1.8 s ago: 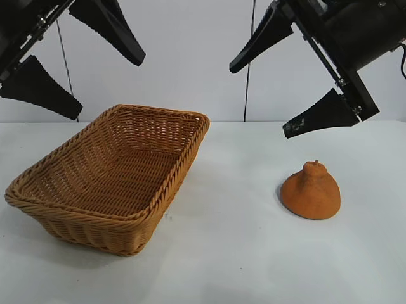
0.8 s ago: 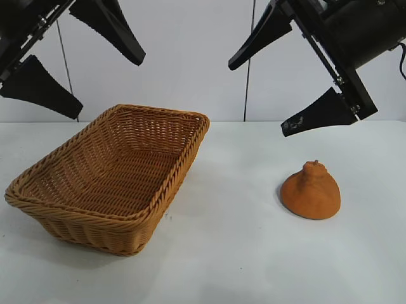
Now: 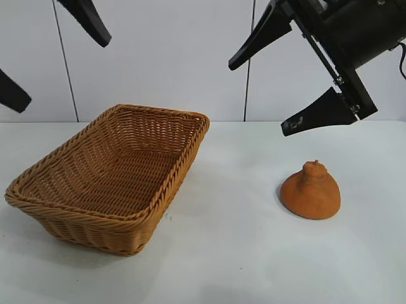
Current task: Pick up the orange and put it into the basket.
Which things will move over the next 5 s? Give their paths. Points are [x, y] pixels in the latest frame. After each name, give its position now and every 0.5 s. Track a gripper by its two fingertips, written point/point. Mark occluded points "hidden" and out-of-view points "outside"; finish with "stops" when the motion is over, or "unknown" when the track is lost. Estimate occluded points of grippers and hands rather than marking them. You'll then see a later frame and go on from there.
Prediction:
brown wicker basket: [111, 178] [111, 178] [111, 178] [111, 178] [124, 177] [133, 169] [130, 148] [135, 148] [144, 173] [146, 188] [147, 190]
left gripper: [107, 44]/[25, 108] [101, 97]/[28, 162] [95, 151]/[30, 216] [96, 191]/[37, 255] [90, 211]/[62, 249] [78, 205]/[71, 224] [63, 174]/[56, 192] [59, 163]/[49, 173] [68, 179]/[56, 181] [76, 193]/[63, 195] [89, 166]/[38, 179]

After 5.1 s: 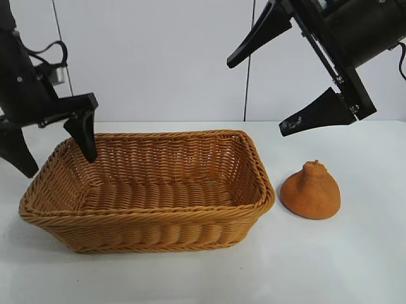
left gripper: [92, 161]/[32, 175] [12, 127]/[1, 138] outside outside outside outside outside outside outside outside outside
right gripper: [228, 65]/[281, 131] [228, 65]/[281, 131] [228, 65]/[281, 131] [228, 65]/[281, 131] [228, 65]/[280, 132] [228, 65]/[281, 132] [240, 67]/[298, 123] [280, 85]/[344, 121] [294, 130]/[358, 153] [293, 169]/[344, 187] [312, 180]/[331, 176]

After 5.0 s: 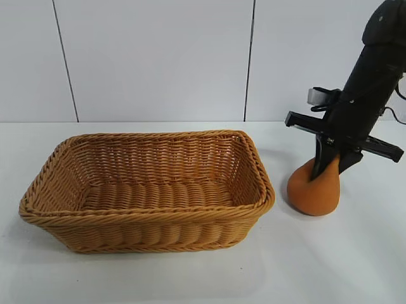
orange with a knobby top: [315, 186] [312, 118] [257, 107] [165, 144] [165, 187] [168, 190] [172, 194] stops
right gripper: [312, 180]/[331, 176] [308, 111]/[332, 106] [253, 101]/[278, 94] [160, 139]/[182, 132] [174, 167]/[202, 162] [201, 143]/[247, 141] [228, 120]/[291, 120] outside outside outside outside

